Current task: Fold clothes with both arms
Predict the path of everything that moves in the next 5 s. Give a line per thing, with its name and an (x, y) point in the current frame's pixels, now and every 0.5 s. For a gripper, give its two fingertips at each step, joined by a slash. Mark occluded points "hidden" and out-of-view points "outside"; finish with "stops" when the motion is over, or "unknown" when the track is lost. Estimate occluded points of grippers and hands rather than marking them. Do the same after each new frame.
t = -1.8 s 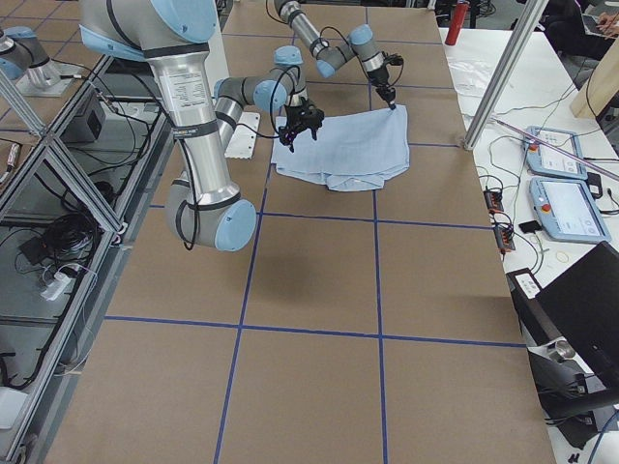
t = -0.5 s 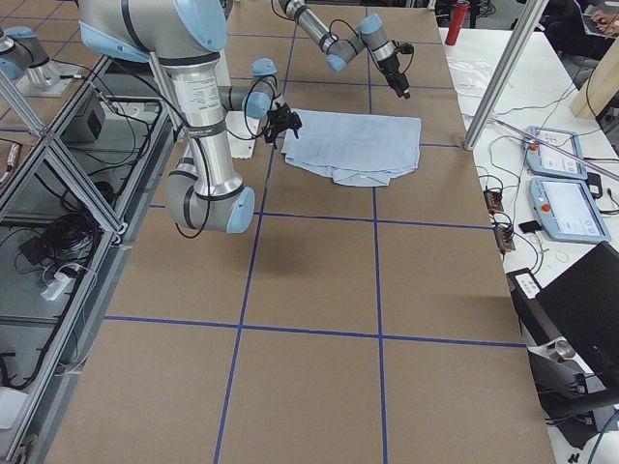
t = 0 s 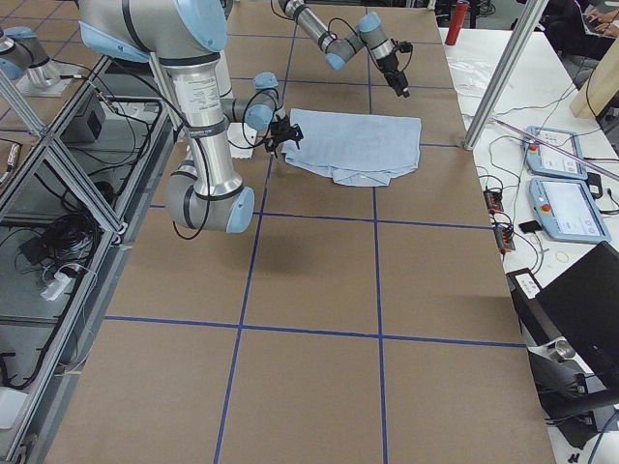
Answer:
robot's left gripper: (401, 96)/(407, 97) (400, 95)/(407, 96) (398, 93)/(405, 94) (397, 91)/(403, 92) (387, 88)/(394, 89) (339, 93)/(346, 93) (302, 105)/(312, 107) (291, 110)/(300, 113) (290, 114)/(295, 116) (293, 114)/(293, 114) (291, 101)/(291, 101)
robot's right gripper: (298, 150)/(278, 158) (298, 152)/(280, 159) (297, 153)/(281, 159) (292, 156)/(291, 156) (293, 152)/(293, 152) (292, 152)/(292, 152) (291, 152)/(291, 152) (291, 152)/(291, 152) (290, 153)/(290, 153) (290, 152)/(290, 152) (281, 144)/(281, 144)

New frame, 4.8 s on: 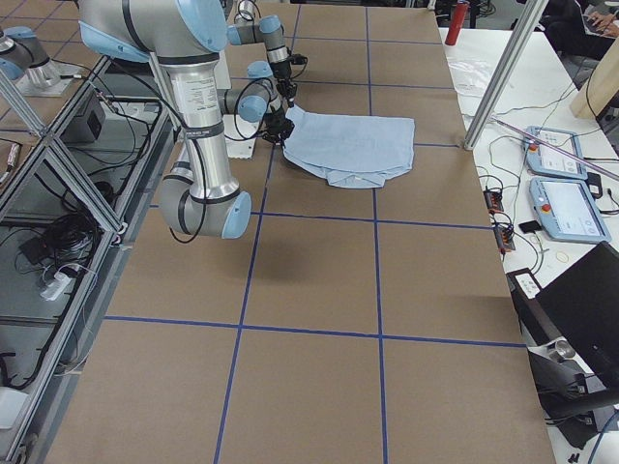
light blue shirt: (350, 146) (354, 148) (358, 149) (363, 149) (368, 150) (372, 151) stops
robot's left gripper: (292, 109)/(293, 109) (296, 89)/(296, 89) (335, 88)/(335, 88) (363, 97)/(363, 97) (392, 109)/(392, 109) (400, 114)/(400, 115) (403, 111)/(411, 113) (403, 101)/(409, 105) (389, 75)/(388, 81) (374, 44)/(367, 50) (372, 12)/(363, 21)
robot's right gripper: (285, 149)/(285, 149) (287, 139)/(287, 139) (322, 136)/(322, 137) (360, 138)/(360, 138) (388, 149)/(387, 150) (396, 159)/(395, 160) (414, 154)/(399, 162) (419, 168)/(404, 182) (416, 203)/(408, 223) (392, 250)/(391, 277) (380, 278)/(381, 308)

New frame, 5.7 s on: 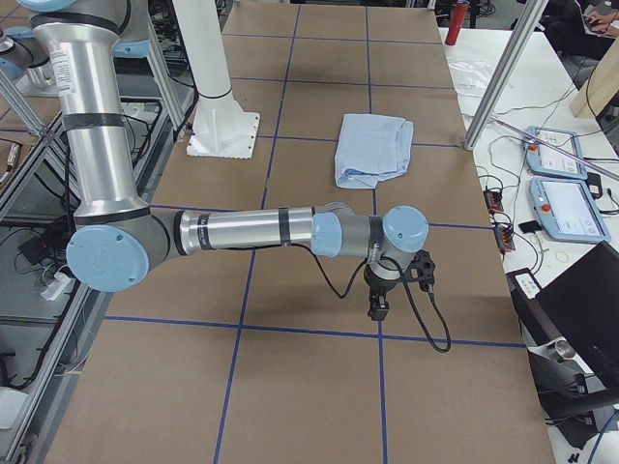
robot's right gripper: (368, 280)/(371, 312) (371, 273)/(376, 306) (374, 264)/(382, 296) (371, 261)/(379, 292) (363, 257)/(370, 288) (363, 253)/(371, 284) (362, 248)/(370, 279) (360, 250)/(368, 281) (356, 267)/(361, 299) (354, 274)/(358, 306) (353, 277)/(357, 310)

